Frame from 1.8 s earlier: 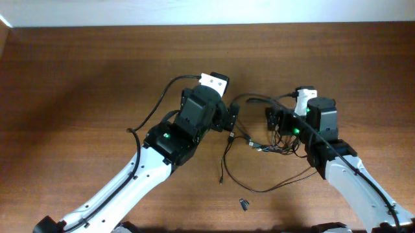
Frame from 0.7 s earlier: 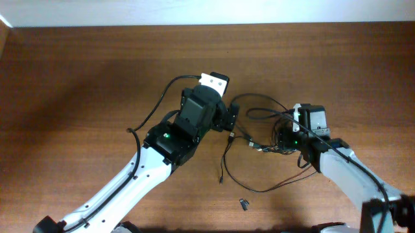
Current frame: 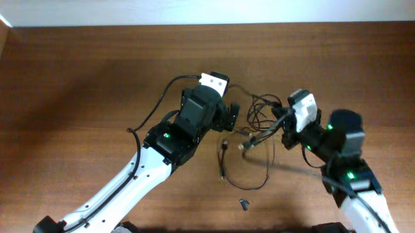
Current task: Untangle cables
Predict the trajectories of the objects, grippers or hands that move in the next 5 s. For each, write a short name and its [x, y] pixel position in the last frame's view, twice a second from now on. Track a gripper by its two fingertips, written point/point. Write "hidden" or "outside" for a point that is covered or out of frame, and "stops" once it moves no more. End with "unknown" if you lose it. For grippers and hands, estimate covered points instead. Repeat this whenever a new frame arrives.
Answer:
short black cable: [252, 133] [253, 144] [258, 147] [264, 151] [267, 154] [263, 154] [251, 144] [247, 137] [258, 139] [268, 141] [272, 139]
long coiled black cable: [255, 133] [261, 142] [267, 146] [272, 149] [276, 152] [272, 154] [258, 144] [252, 137] [262, 140] [272, 143] [277, 141]
robot's left gripper: [201, 92]/[234, 103] [201, 92]/[234, 103] [241, 111]/[261, 139] [256, 105]/[269, 141] [277, 122]/[284, 162] [287, 135]/[287, 135] [255, 109]/[255, 109] [258, 106]/[258, 106] [283, 123]/[283, 123] [289, 123]/[289, 123] [276, 108]/[276, 108]
robot's right gripper: [273, 109]/[273, 109] [274, 119]/[274, 119] [288, 112]/[288, 112] [294, 124]/[295, 124] [293, 128]/[293, 128] [292, 130]/[292, 129] [286, 143]/[297, 111] [294, 126]/[295, 115] [295, 124]/[295, 116] [295, 121]/[295, 118] [295, 120]/[295, 120]

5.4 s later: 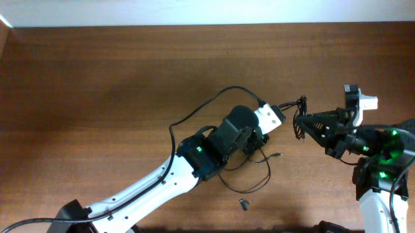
short black cable: [271, 135] [272, 133] [274, 130] [273, 129] [267, 134] [258, 145] [258, 137] [259, 130] [249, 124] [249, 123] [256, 124]
long coiled black cable: [278, 137] [279, 133] [281, 130] [280, 129] [274, 133] [263, 146] [263, 135] [263, 126] [252, 119] [254, 118] [261, 120]
robot's left gripper: [263, 118]/[263, 118] [260, 140]/[260, 140] [255, 145]/[255, 145] [235, 144]/[235, 144] [230, 146]/[230, 146] [247, 130]/[247, 130] [257, 104]/[257, 104] [270, 96]/[270, 96] [247, 70]/[247, 70] [253, 84]/[253, 84] [264, 86]/[264, 86]
robot's right gripper: [297, 119]/[297, 119] [304, 104]/[304, 104] [319, 84]/[319, 84] [324, 81]/[324, 81] [327, 78]/[327, 77] [311, 83]/[317, 82] [302, 94]/[306, 92] [262, 120]/[266, 110] [262, 122]/[268, 119] [266, 106]/[272, 101] [263, 115]/[267, 108]

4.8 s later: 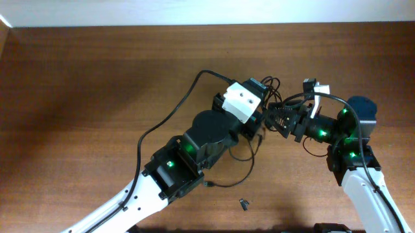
short black cable: [255, 124] [256, 123] [256, 123] [241, 117] [242, 112] [248, 131] [242, 144] [204, 123] [162, 116] [179, 127] [204, 134]
long coiled black cable: [261, 120] [261, 119] [261, 119] [251, 118] [255, 113] [261, 128] [249, 136] [206, 117] [165, 114] [179, 123] [204, 134]
robot's left gripper: [262, 87]/[262, 87] [265, 85]/[265, 85] [264, 84]/[264, 84] [217, 89]/[217, 89] [206, 103]/[206, 103] [229, 127]/[229, 127] [238, 113]/[238, 113] [191, 86]/[191, 86] [104, 92]/[104, 92] [205, 111]/[228, 132] [211, 100]/[240, 124]
robot's right gripper: [263, 113]/[268, 106] [262, 118]/[265, 111] [252, 122]/[252, 121] [257, 115]/[257, 115] [272, 104]/[273, 102] [275, 100]/[275, 97] [275, 100]/[275, 97] [273, 101]/[273, 99] stops

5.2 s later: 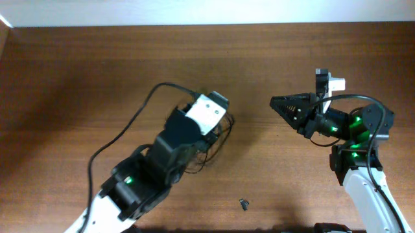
short black cable: [206, 133] [196, 107] [180, 96] [183, 96] [197, 99] [209, 105] [218, 109] [219, 109] [218, 103] [219, 98] [227, 97]
robot's left gripper: [205, 101]/[208, 103] [195, 81]/[195, 81] [149, 63]/[149, 63] [156, 63]/[156, 63] [159, 63]/[159, 63] [176, 60]/[176, 60] [192, 66]/[192, 66] [195, 67]/[195, 67] [208, 61]/[208, 61] [184, 55]/[184, 55] [206, 52]/[206, 52]
robot's right gripper: [271, 103]/[272, 101] [270, 103]/[271, 100] [270, 103]/[271, 100] [266, 111]/[271, 99] [250, 120]/[256, 104] [236, 118]/[244, 100] [242, 104]/[242, 104] [240, 108]/[245, 99] [239, 106]/[244, 97] [252, 106]/[255, 99] [239, 111]/[243, 100]

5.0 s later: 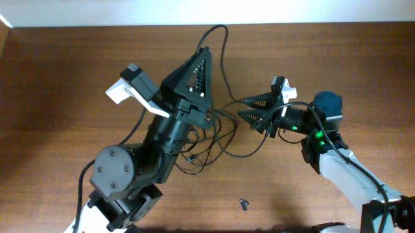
short black cable: [227, 97] [239, 107] [242, 104] [237, 104] [231, 105] [227, 105] stops
robot's left gripper: [206, 52]/[206, 52] [216, 57]/[216, 57] [219, 60]/[219, 60] [233, 82]/[233, 82] [190, 113]/[198, 118] [171, 116]/[197, 136] [179, 130]/[202, 155] [183, 147]/[196, 177] [183, 144]/[195, 167] [185, 152]/[193, 169] [190, 153]/[196, 166]
robot's right gripper: [239, 111]/[243, 100] [244, 97]/[251, 89] [250, 91]/[250, 91] [256, 88]/[256, 88] [283, 83]/[283, 83] [287, 82]/[287, 82] [286, 84]/[286, 84] [284, 85]/[284, 85] stops

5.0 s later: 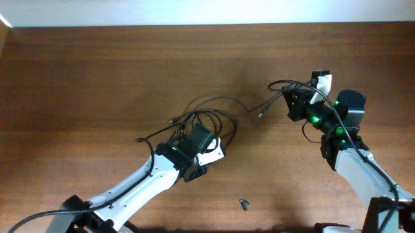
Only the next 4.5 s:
short black cable: [227, 105] [227, 105] [227, 105] [227, 105] [227, 105] [226, 102] [225, 95] [223, 86] [217, 69] [232, 75]
robot's left gripper: [190, 153]/[196, 166] [187, 162]/[192, 173] [188, 166]/[190, 171] [188, 165]/[191, 172] [189, 163]/[193, 170] [190, 169]/[190, 169] [190, 152]/[190, 152] [159, 109]/[159, 109] [117, 68]/[117, 68] [134, 69]/[134, 69]
robot's right gripper: [283, 88]/[283, 88] [283, 88]/[283, 88] [283, 88]/[283, 88] [283, 88]/[283, 88] [283, 88]/[283, 88] [283, 89]/[283, 89] [285, 82]/[285, 82] [299, 75]/[299, 75] [324, 72]/[324, 72] [347, 78]/[347, 78]

